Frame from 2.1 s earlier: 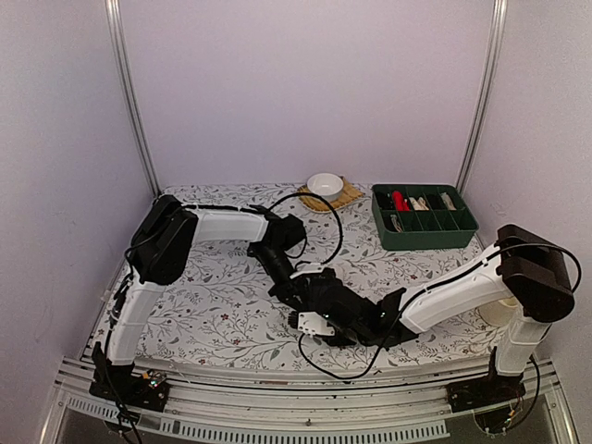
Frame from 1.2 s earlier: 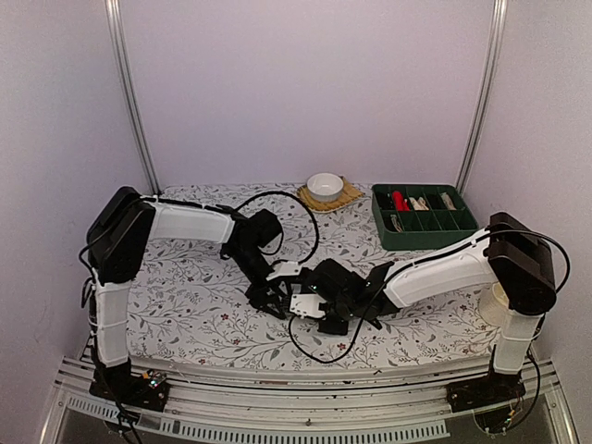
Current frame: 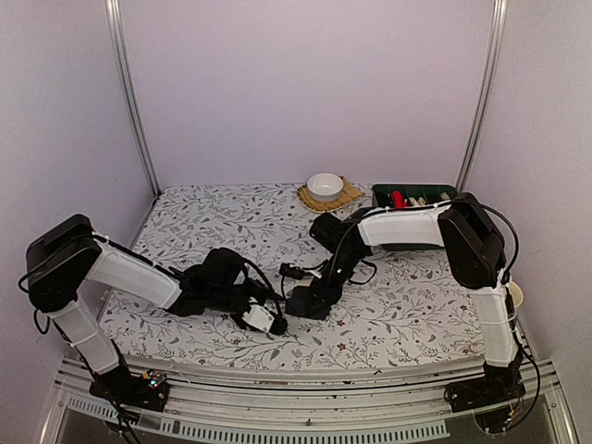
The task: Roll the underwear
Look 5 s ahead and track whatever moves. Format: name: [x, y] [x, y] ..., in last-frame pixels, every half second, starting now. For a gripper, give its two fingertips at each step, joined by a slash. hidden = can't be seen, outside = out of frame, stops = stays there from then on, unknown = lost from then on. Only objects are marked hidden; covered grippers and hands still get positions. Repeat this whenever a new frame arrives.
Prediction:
dark navy underwear with beige waistband: [307, 302] [310, 303] [312, 302] [315, 299] [316, 298] [317, 298] [317, 298] hidden [303, 298] [294, 300] [293, 301]
robot's left gripper: [284, 300]/[275, 320] [293, 305]/[285, 322] [294, 309]/[294, 309] [297, 311]/[297, 312] [301, 309]/[301, 310] [300, 307]/[300, 307] [300, 307]/[300, 307] [295, 305]/[290, 316] [271, 271]/[263, 300] [261, 285]/[253, 314] [274, 312]/[264, 334]
robot's right gripper: [307, 315]/[307, 314] [307, 319]/[307, 318] [308, 319]/[308, 318] [323, 314]/[325, 303] [349, 335]/[354, 317] [332, 334]/[334, 313] [317, 312]/[318, 296] [317, 308]/[318, 302] [311, 310]/[312, 305] [295, 312]/[296, 309] [293, 312]/[294, 310]

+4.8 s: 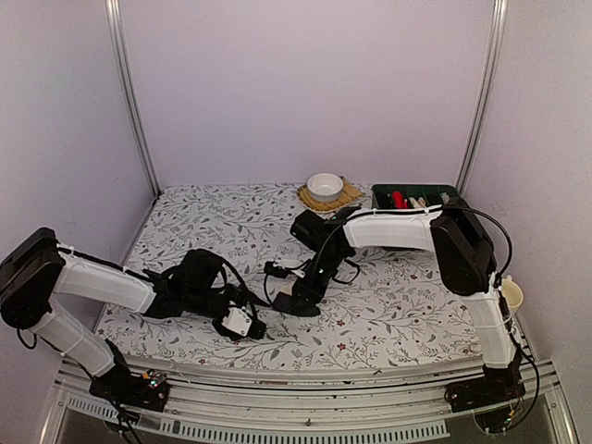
dark navy underwear with beige waistband: [294, 300] [292, 302] [292, 302] [300, 300] [308, 298] [312, 296] [312, 296] [312, 296] [312, 296] [312, 297] [320, 289]
robot's left gripper: [269, 306]/[259, 332] [280, 302]/[272, 323] [280, 302]/[279, 307] [287, 298]/[286, 300] [293, 299]/[292, 300] [293, 300]/[292, 301] [293, 301]/[293, 302] [295, 300]/[294, 301] [294, 300]/[294, 301] [294, 298]/[289, 307] [282, 268]/[271, 304]
robot's right gripper: [294, 312]/[295, 310] [290, 313]/[291, 311] [290, 313]/[291, 311] [295, 311]/[299, 306] [309, 292]/[318, 282] [312, 293]/[324, 283] [309, 299]/[325, 284] [308, 298]/[323, 285] [308, 298]/[315, 291] [309, 298]/[313, 293] [319, 297]/[322, 294]

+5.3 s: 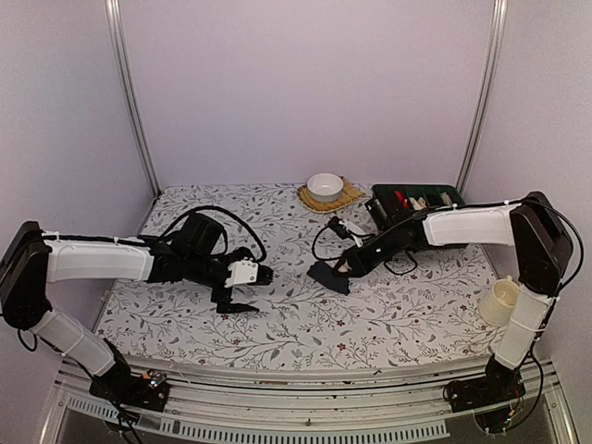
dark navy underwear with beige waistband: [330, 276] [356, 216] [393, 189] [402, 203] [409, 213] [410, 216] [411, 218] stops
robot's right gripper: [334, 273]/[336, 271] [358, 214]/[362, 212] [395, 188]/[399, 188] [408, 197]/[411, 197] [407, 211]/[410, 211] [411, 213]/[414, 214] [414, 216]/[416, 217] [410, 226]/[412, 226] [404, 226]/[414, 226] [406, 217]/[414, 217] [410, 218]/[412, 218]

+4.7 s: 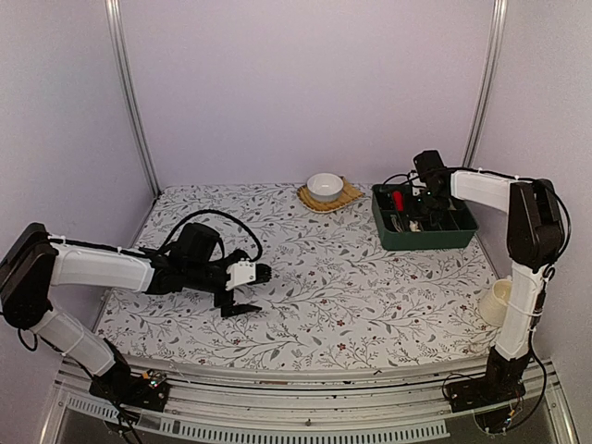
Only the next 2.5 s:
robot's left gripper: [259, 270]/[260, 308] [259, 270]/[260, 309] [259, 270]/[260, 309] [246, 250]/[255, 286] [175, 194]/[201, 216] [143, 222]/[174, 238]
robot's right gripper: [409, 215]/[412, 215] [409, 225]/[411, 224] [407, 224]/[409, 224] [402, 193]/[433, 189] [423, 235]/[453, 230] [427, 250]/[455, 241]

